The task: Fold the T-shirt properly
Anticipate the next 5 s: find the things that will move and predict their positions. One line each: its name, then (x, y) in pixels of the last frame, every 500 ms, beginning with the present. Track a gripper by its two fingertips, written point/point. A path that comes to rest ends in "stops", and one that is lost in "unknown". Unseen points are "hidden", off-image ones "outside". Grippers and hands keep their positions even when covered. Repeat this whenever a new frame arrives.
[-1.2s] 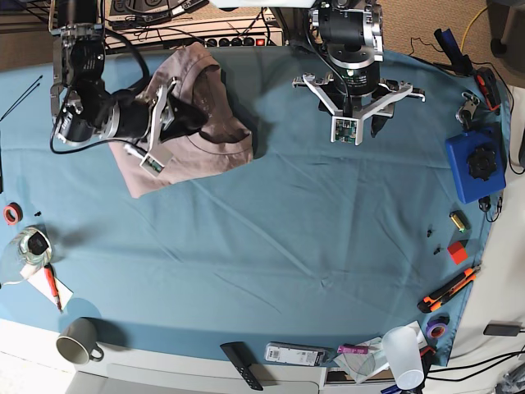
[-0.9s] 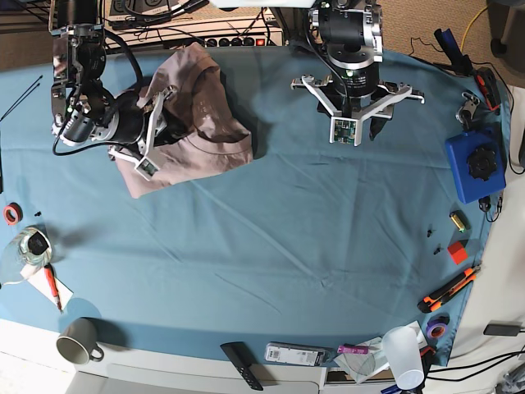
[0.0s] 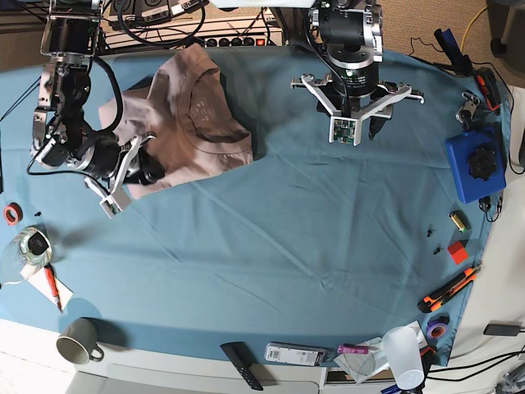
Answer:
robot's left gripper: (365, 139)/(345, 137) (365, 139)/(344, 137) (365, 139)/(344, 137) (365, 140)/(344, 138) (419, 146)/(418, 146) (452, 104)/(451, 104) (442, 46)/(441, 46) (431, 5)/(430, 5) outside outside (385, 8)/(385, 8)
robot's right gripper: (162, 168)/(156, 172) (167, 146)/(162, 149) (160, 124)/(155, 127) (157, 114)/(152, 116) (116, 147)/(116, 147) (118, 129)/(118, 129) (128, 71)/(128, 72) (130, 4)/(129, 4) outside outside (191, 12)/(190, 12)

